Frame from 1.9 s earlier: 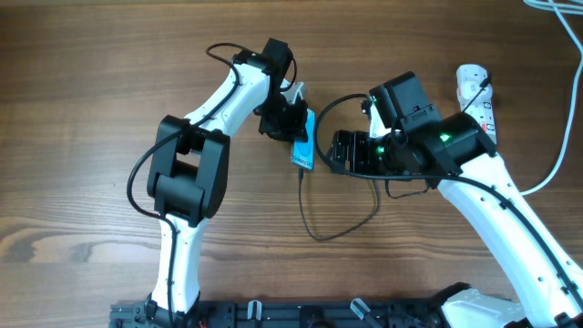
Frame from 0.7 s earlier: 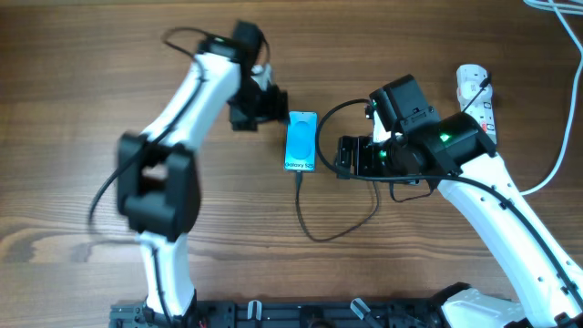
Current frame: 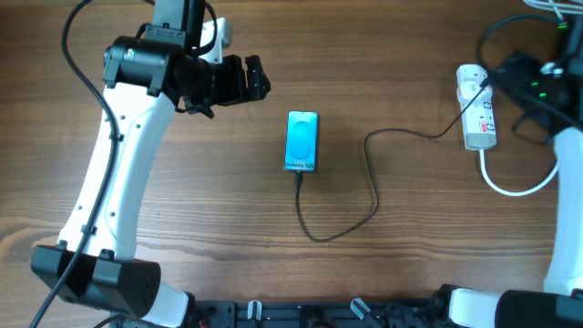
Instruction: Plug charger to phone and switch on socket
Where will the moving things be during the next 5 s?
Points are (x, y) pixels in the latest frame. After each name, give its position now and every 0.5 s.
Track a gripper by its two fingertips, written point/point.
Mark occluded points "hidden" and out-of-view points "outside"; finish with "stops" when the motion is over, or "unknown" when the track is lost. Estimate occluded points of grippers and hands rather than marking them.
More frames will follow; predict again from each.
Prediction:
robot's right gripper: (512, 70)/(556, 105) (532, 84)/(570, 116) (502, 106)/(539, 130) (493, 107)/(526, 131) (490, 103)/(522, 128) (489, 103)/(521, 128) (486, 106)/(516, 132) (524, 88)/(559, 123) (485, 99)/(535, 124) (456, 152)/(499, 172) (450, 166)/(488, 192)

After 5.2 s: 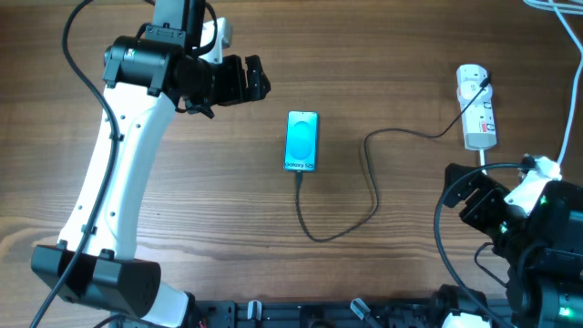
robot's left gripper: (222, 97)/(268, 87) (222, 97)/(268, 87) (222, 97)/(268, 87) (222, 97)/(268, 87) (222, 97)/(268, 87) (222, 97)/(268, 87) (222, 97)/(268, 87) (218, 96)/(264, 87) (190, 123)/(240, 116) (166, 158)/(213, 148) (164, 177)/(211, 175)
robot's right gripper: (449, 167)/(490, 190) (425, 175)/(477, 169) (412, 172)/(462, 162) (412, 170)/(460, 163) (418, 169)/(468, 165) stops

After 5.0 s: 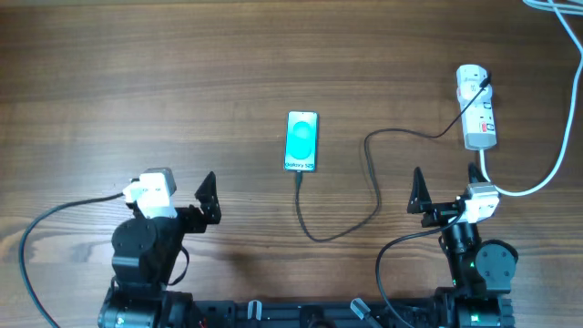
robot's left gripper: (164, 177)/(211, 175) (161, 168)/(208, 168) (153, 172)/(199, 170) stops

